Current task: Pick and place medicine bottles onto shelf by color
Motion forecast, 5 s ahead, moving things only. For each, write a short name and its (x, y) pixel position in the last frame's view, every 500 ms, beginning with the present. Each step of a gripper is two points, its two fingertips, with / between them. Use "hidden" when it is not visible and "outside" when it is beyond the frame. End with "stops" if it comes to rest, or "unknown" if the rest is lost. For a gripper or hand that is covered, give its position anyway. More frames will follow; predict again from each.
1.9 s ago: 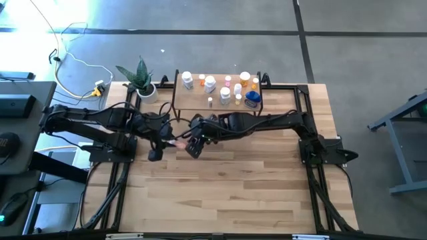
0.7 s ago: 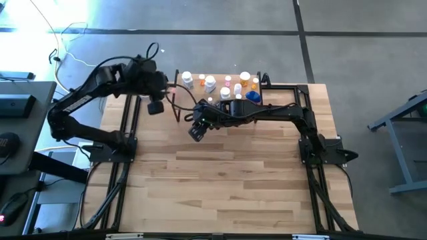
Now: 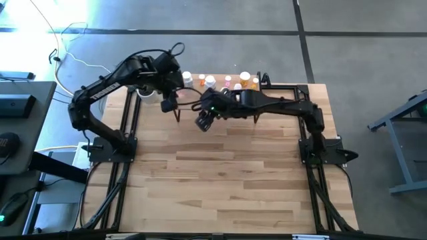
robot's left gripper: (175, 91)/(176, 96) (179, 97)/(180, 102) (181, 99)/(182, 104) (179, 97)/(180, 101) (180, 98)/(181, 102) (180, 96)/(181, 103) (180, 95)/(181, 102) (179, 93)/(180, 100) (180, 95)/(181, 102) (185, 113)/(185, 121) (178, 136)/(177, 144)
robot's right gripper: (199, 114)/(206, 106) (212, 97)/(219, 88) (221, 92)/(228, 84) (221, 91)/(228, 83) (221, 92)/(228, 83) (221, 92)/(229, 83) (221, 92)/(229, 83) (222, 90)/(229, 82) (220, 94)/(227, 86) (215, 98)/(222, 90) (210, 96)/(219, 90)

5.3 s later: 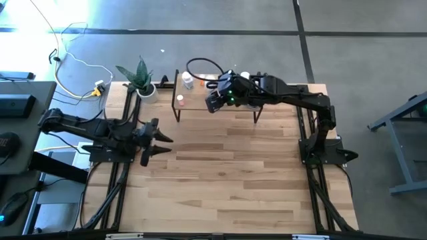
robot's left gripper: (174, 142)/(172, 150) (165, 145)/(162, 153) (165, 140)/(164, 148) stops
robot's right gripper: (209, 97)/(218, 93) (209, 102)/(218, 98) (217, 100)/(225, 94) (263, 93)/(271, 83) (276, 111)/(282, 103) (270, 143)/(269, 134) (270, 156)/(266, 147) (269, 159)/(265, 150) stops

